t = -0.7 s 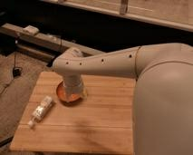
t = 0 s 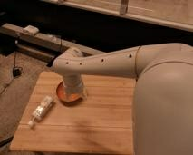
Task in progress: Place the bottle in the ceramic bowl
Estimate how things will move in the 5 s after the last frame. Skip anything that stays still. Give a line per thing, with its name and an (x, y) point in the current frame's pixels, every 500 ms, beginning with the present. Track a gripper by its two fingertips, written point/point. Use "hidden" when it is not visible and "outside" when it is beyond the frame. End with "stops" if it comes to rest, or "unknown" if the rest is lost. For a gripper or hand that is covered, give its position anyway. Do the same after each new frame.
robot's right gripper: (68, 102)/(87, 101) (68, 102)/(87, 101) (68, 102)/(87, 101) (68, 103)/(87, 101) (59, 104)/(78, 101) (39, 107)/(59, 103) (26, 109)/(46, 104) (22, 112)/(42, 107) (24, 112)/(43, 109) (27, 111)/(45, 108) (28, 113)/(46, 111)

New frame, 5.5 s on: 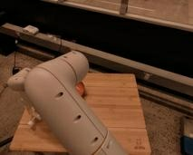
clear plastic bottle with white cap: (42, 111) (45, 110) (47, 109) (48, 109) hidden hidden hidden hidden hidden hidden hidden
robot's right gripper: (31, 115)/(48, 113) (35, 115)/(52, 113) (38, 112)/(54, 111) (36, 110)/(52, 110) (36, 113)/(52, 113) (40, 111)/(45, 110) (40, 106)/(41, 106) (49, 94)/(51, 94) (58, 89)/(62, 89) (56, 92)/(72, 91) (59, 90)/(75, 90)

